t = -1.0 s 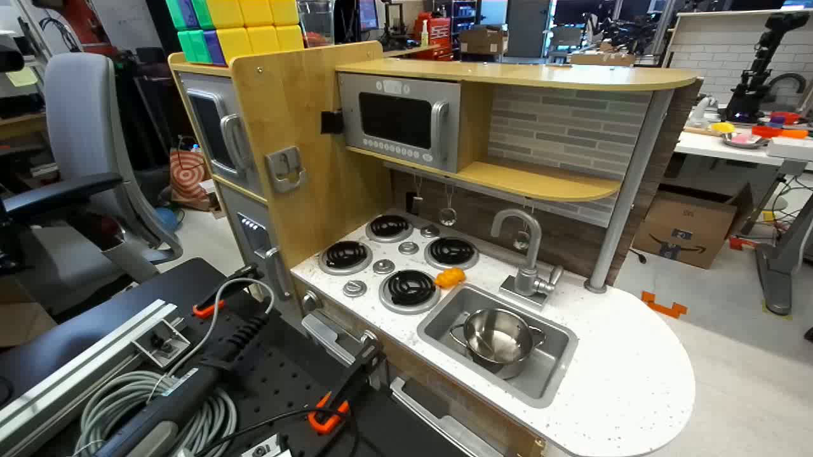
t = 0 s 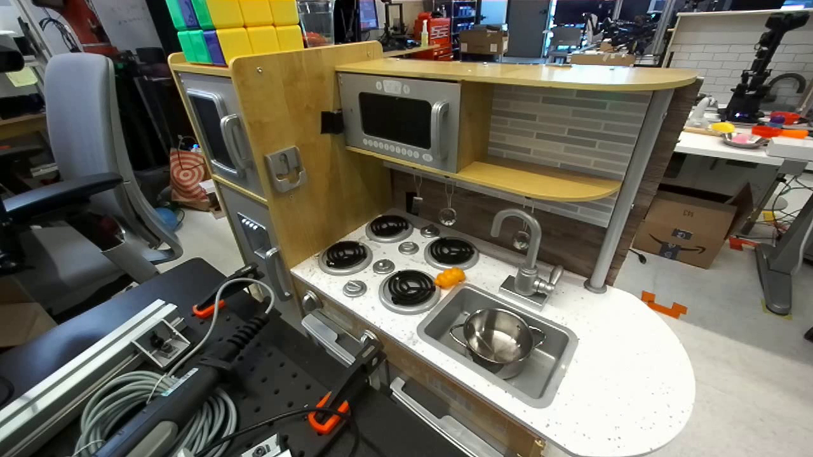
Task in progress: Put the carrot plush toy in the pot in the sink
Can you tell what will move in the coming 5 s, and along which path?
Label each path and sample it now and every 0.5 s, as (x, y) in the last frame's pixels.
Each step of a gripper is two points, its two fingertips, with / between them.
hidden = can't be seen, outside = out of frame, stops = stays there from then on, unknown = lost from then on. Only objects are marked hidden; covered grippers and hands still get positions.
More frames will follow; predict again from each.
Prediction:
gripper: outside/(50, 3) (104, 15)/(99, 39) (251, 119)/(251, 112) (295, 145)/(296, 132) (311, 152)/(287, 146) (321, 156)/(290, 151) (349, 184)/(321, 170) (391, 231)/(372, 206) (399, 235)/(381, 209) (416, 258)/(403, 231) (447, 283)/(435, 258)

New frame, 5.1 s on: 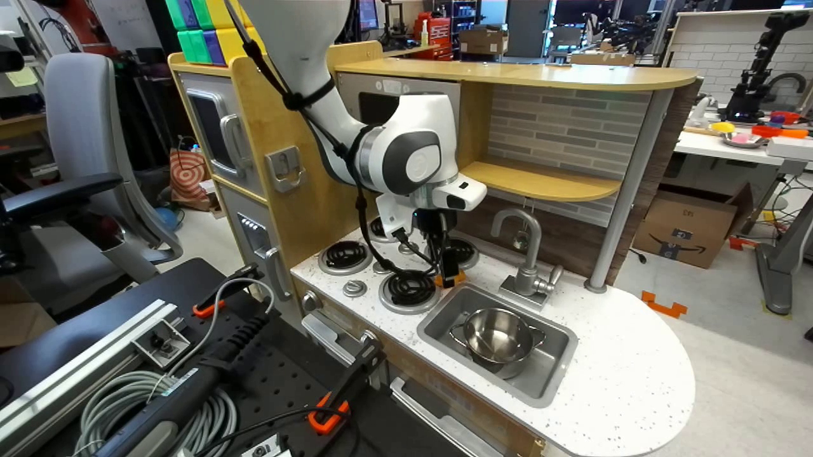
orange carrot plush toy: (450, 278) (450, 278) (455, 282) (465, 280) (478, 284) (488, 312) (490, 325) (483, 340) (499, 349) stops
gripper: (449, 285)/(436, 261) (454, 289)/(443, 265) (456, 294)/(448, 276) (457, 290)/(452, 280) (472, 289)/(468, 278) (478, 321)/(477, 309) (481, 326)/(481, 313) (482, 332)/(486, 320) (500, 344)/(506, 333) (503, 343)/(506, 338) (508, 322)/(508, 322)

